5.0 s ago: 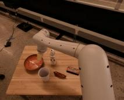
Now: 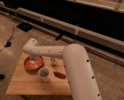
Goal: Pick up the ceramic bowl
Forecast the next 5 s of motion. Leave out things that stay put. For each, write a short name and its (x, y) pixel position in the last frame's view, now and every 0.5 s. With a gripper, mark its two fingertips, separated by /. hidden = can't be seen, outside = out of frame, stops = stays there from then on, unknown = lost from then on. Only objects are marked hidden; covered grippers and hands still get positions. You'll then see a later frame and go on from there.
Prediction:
robot's right gripper: (36, 61)/(36, 62) (36, 60)/(35, 65) (35, 60)/(34, 65) (34, 60)/(33, 66) (33, 58)/(32, 68) (33, 58)/(32, 68) (33, 60)/(32, 67) (31, 62)/(31, 65) (31, 61)/(31, 66) (30, 60)/(31, 69) (29, 60)/(31, 69)

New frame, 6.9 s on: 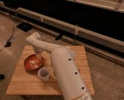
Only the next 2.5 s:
red-brown ceramic bowl: (34, 63) (34, 63) (34, 63) (35, 65) (38, 65) (38, 64)
robot's right gripper: (41, 53)/(39, 61) (41, 55)/(39, 62) (41, 57)/(39, 63) (40, 58)/(39, 60) (39, 56)/(38, 58) (37, 55)/(37, 57)

